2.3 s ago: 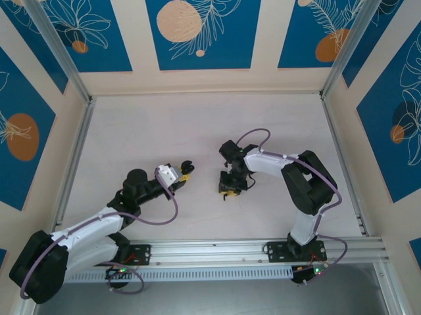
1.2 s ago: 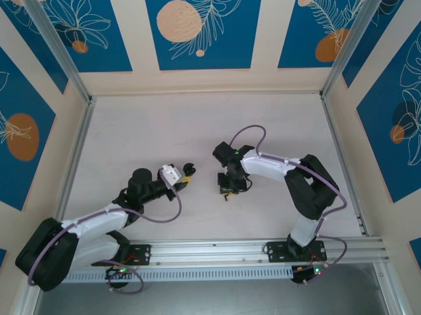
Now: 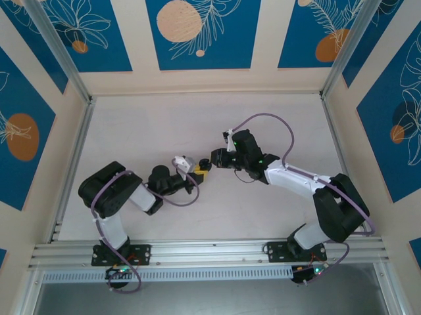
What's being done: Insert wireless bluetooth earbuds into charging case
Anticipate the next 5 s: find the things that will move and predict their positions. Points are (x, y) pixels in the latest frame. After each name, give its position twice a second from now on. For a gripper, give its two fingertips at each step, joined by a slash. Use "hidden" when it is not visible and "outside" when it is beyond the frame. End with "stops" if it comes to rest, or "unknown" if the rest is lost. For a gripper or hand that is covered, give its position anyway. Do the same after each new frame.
robot's right gripper: (214, 153)/(217, 153) (212, 150)/(214, 150) (211, 151)/(213, 151) (211, 151)/(213, 151) (211, 152)/(213, 152) (212, 153)/(214, 153) (213, 155)/(214, 155) (212, 157)/(215, 156) (219, 158)/(224, 156) (222, 169)/(228, 169) (215, 168)/(226, 168)

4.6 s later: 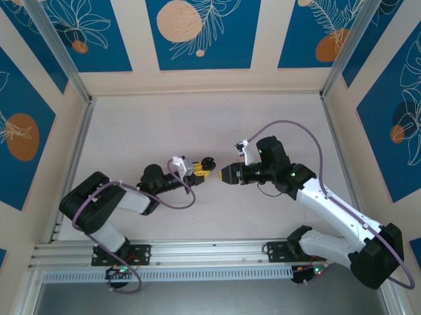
robot's right gripper: (221, 170)/(230, 170) (214, 167)/(225, 167) (213, 166)/(224, 166) (215, 162)/(226, 162) (216, 160)/(227, 160) (217, 158)/(224, 157) (209, 158)/(213, 157) (210, 159)/(212, 158) (224, 162)/(227, 155) (223, 171)/(224, 160) (216, 170)/(215, 160)

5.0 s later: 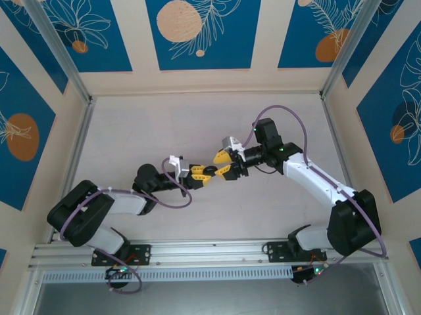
black charging case: (210, 171) (210, 171) (217, 164) (221, 165) (220, 162) (221, 161) stops
robot's left gripper: (210, 172)/(211, 175) (210, 172)/(211, 175) (202, 161)/(209, 177) (181, 158)/(199, 171) (163, 161)/(184, 169) (158, 161)/(180, 168) (152, 161)/(175, 167) (135, 155)/(159, 157) (119, 161)/(143, 160) (118, 148)/(141, 147) (122, 149)/(145, 149)
robot's right gripper: (216, 170)/(215, 160) (214, 170)/(213, 166) (221, 162)/(222, 159) (227, 164)/(229, 163) (223, 159)/(226, 159) (224, 160)/(227, 160) (227, 157)/(234, 156) (238, 143)/(258, 141) (263, 154)/(284, 153) (267, 149)/(287, 148) (266, 148)/(287, 147)

